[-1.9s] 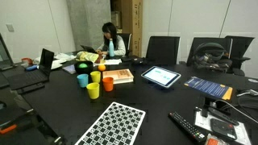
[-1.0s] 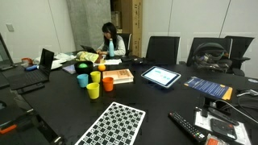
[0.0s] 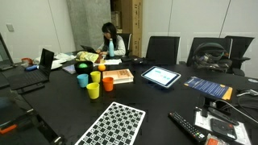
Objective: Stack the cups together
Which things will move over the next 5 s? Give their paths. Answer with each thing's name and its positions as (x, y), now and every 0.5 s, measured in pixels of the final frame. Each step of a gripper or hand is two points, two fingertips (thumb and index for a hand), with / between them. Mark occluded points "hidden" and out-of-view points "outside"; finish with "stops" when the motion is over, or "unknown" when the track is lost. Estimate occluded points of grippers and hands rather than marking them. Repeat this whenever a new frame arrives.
gripper: outside (16, 12)/(3, 8) (24, 33)/(7, 27) (38, 43)/(21, 39) (42, 44)/(25, 40) (42, 44)/(24, 41) (47, 53)/(29, 50) (68, 58)/(52, 56) (82, 61)/(69, 57) (95, 65)/(83, 61) (103, 68)/(92, 64)

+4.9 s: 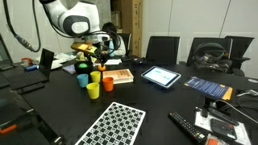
orange cup: (108, 84) (108, 84) (108, 84) (108, 84) (108, 84) (108, 84) (108, 84) (107, 83) (108, 81) (107, 78) (101, 74)
gripper: (102, 67)/(91, 64) (101, 70)/(90, 68) (105, 73)/(94, 71) (107, 75)/(97, 73) (105, 77)/(94, 75) (107, 80)/(97, 77) (107, 82)/(99, 80) (104, 81)/(102, 80) (104, 78)/(104, 78) (105, 75)/(104, 75) (98, 71)/(97, 71)

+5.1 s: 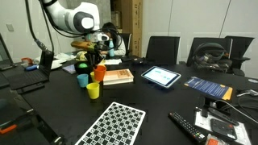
orange cup: (100, 73) (84, 69) (82, 73) (88, 74) (91, 77) (92, 81) (93, 85) (93, 86) stops
gripper: (96, 69)/(95, 69) (79, 65)/(79, 65) (76, 69)/(76, 69) (83, 70)/(82, 70) (87, 73)/(86, 73) (89, 75)/(89, 75) (89, 77)/(88, 77) (93, 77)/(84, 76) (90, 71)/(76, 70) (78, 71)/(64, 70) (72, 72)/(58, 71)

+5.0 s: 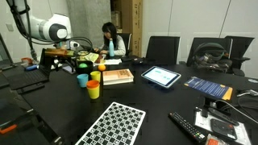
blue cup: (83, 80) (83, 80) (83, 80) (83, 80) (83, 80) (86, 79) (93, 76) (99, 72) (101, 71) (94, 71) (88, 71)
human hand: outside (1, 73)/(6, 73) (1, 77)/(5, 78) (1, 78)/(4, 79) (0, 78)/(3, 79) outside outside outside outside outside outside
gripper: (72, 72)/(58, 71) (72, 73)/(58, 73) (79, 71)/(66, 72) (82, 75)/(69, 76) (84, 79)/(73, 79) (83, 80)/(81, 80) (90, 75)/(89, 75) (96, 71)/(96, 71) (96, 71)/(96, 72) (89, 71)/(88, 71) (81, 71)/(81, 71)

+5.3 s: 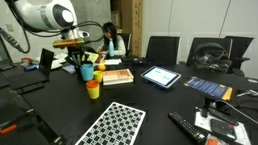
blue cup: (87, 72) (89, 74) (89, 74) (90, 74) (92, 75) (92, 78) (93, 85) stops
gripper: (82, 71)/(81, 71) (83, 73)/(83, 73) (82, 74)/(82, 74) (84, 74)/(84, 74) (86, 74)/(86, 74) (87, 76)/(87, 76) (90, 76)/(83, 77) (93, 73)/(79, 75) stops

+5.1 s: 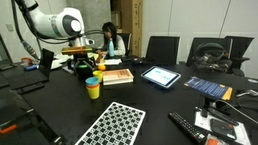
human hand: outside outside (1, 66)/(7, 68) (5, 66)/(14, 67) (11, 67)/(21, 68) (11, 70)/(22, 72) (7, 72)/(18, 75) (8, 71)/(19, 75) (5, 70)/(18, 73) (1, 70)/(17, 72) outside
gripper: (92, 74)/(77, 76) (85, 74)/(70, 76) (84, 70)/(70, 73) (81, 68)/(68, 71) (82, 64)/(70, 67) (90, 62)/(79, 66) (94, 66)/(83, 69) (92, 70)/(80, 71) (92, 68)/(80, 69) (94, 66)/(82, 68) (94, 67)/(82, 68)

